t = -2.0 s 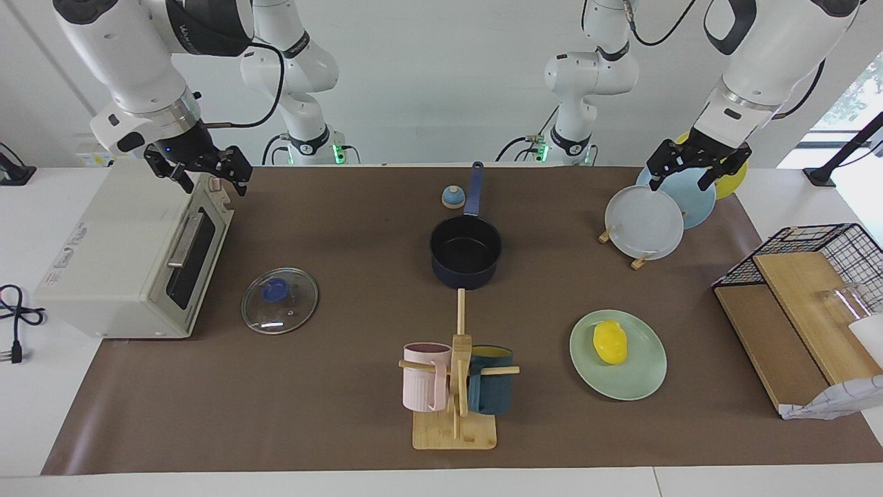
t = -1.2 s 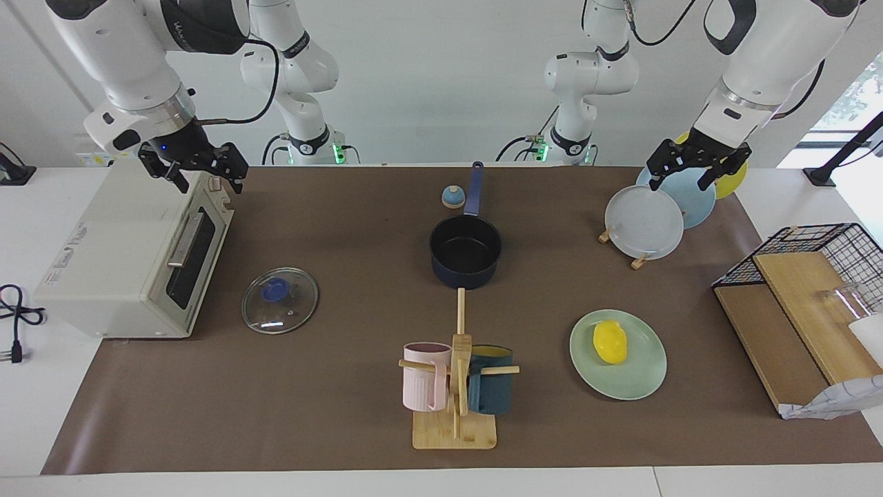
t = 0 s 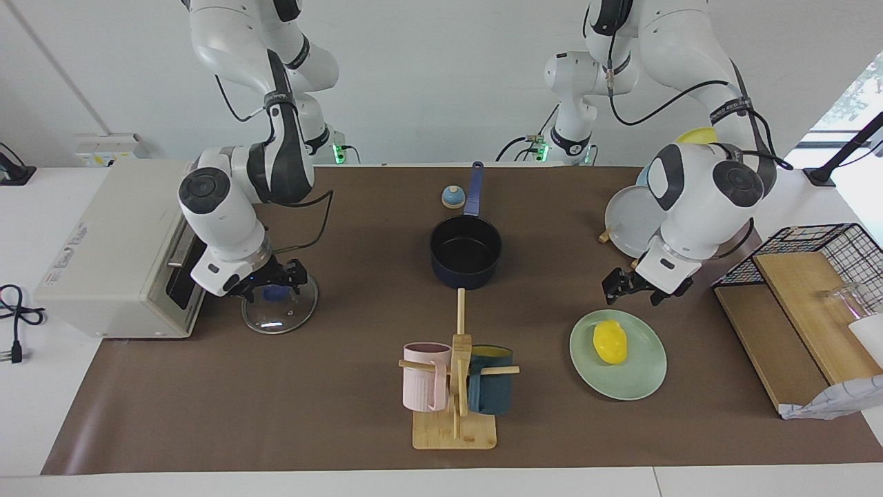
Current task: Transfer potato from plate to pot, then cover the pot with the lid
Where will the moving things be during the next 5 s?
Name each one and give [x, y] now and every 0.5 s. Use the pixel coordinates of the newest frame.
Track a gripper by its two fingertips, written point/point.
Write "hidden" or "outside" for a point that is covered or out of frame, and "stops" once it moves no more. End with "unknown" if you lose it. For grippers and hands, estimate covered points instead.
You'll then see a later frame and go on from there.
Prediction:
yellow potato: [610, 341] [610, 341] [610, 342] [610, 342] [611, 344] [614, 343] [619, 298] [553, 276] [487, 254] [465, 248] [462, 247]
glass lid with blue knob: [279, 300] [279, 300] [279, 300] [279, 300] [278, 299] [278, 295] [291, 284] [305, 272] [318, 259] [323, 255] [329, 254]
robot's left gripper: [611, 300]/[652, 300] [606, 330]/[648, 333] [591, 334]/[631, 338] [589, 337]/[630, 342] [593, 339]/[631, 343] [599, 341]/[627, 344] [610, 286]/[639, 286] [497, 227]/[523, 226] [448, 240]/[472, 239] [450, 249]/[473, 248] [447, 246]/[473, 247]
robot's right gripper: [253, 299]/[296, 291] [260, 306]/[300, 295] [257, 301]/[296, 288] [259, 297]/[297, 284] [264, 300]/[294, 290] [269, 297]/[287, 291] [288, 283]/[308, 277] [316, 260]/[336, 254] stops

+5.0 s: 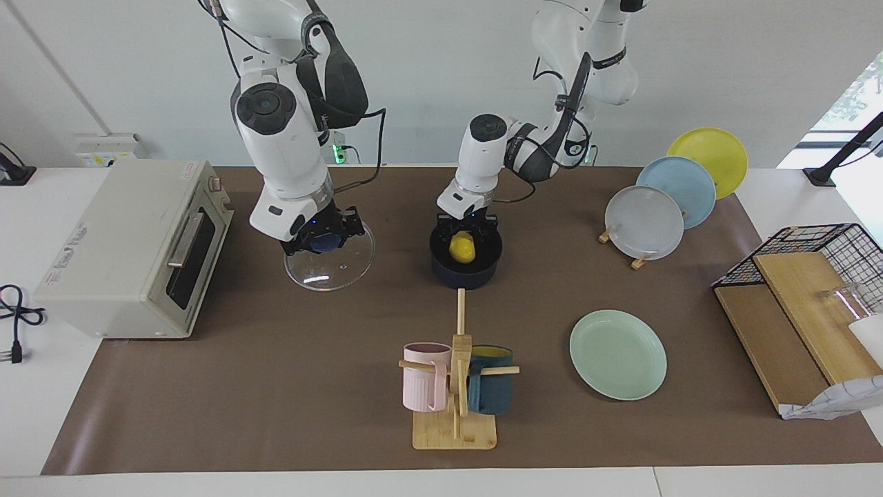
glass lid with blue knob: [328, 254] [360, 247] [417, 233] [472, 229] [474, 236] [469, 240] stops
robot's left gripper: [447, 246]/[473, 247] [492, 236]/[532, 235] [642, 215]/[688, 215] [671, 190]/[719, 192] [666, 184]/[713, 184] stops
robot's right gripper: [320, 255]/[340, 249] [350, 246]/[370, 241] [401, 234]/[421, 232] [473, 226]/[491, 225] [464, 238]/[481, 237] [460, 240]/[477, 240] [457, 242]/[474, 241] [457, 244]/[474, 243] [457, 244]/[474, 243] [451, 244]/[479, 243] [445, 243]/[483, 243]

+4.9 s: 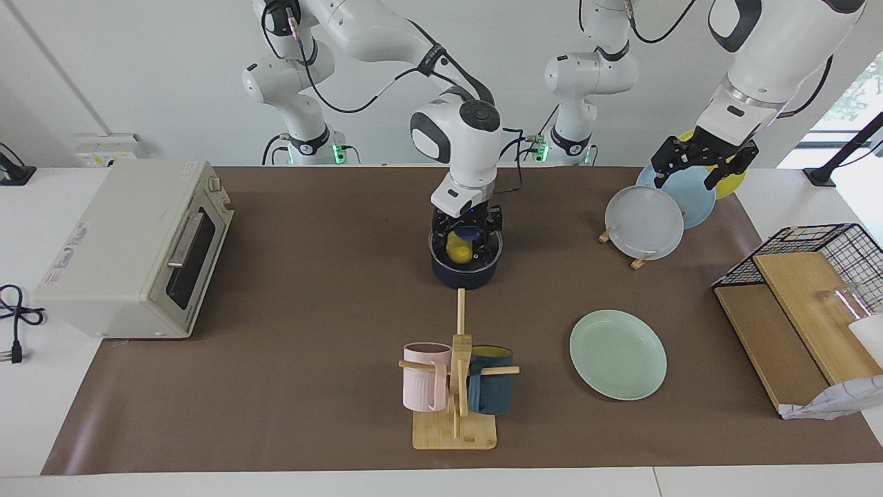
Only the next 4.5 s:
robot's right gripper: [446, 243]/[483, 242] [422, 228]/[464, 229] [357, 205]/[403, 208] [257, 176]/[308, 176] [244, 177]/[294, 177] [218, 178]/[267, 182] [218, 177]/[267, 181] [211, 177]/[260, 181] [211, 177]/[260, 181] [203, 177]/[252, 182]

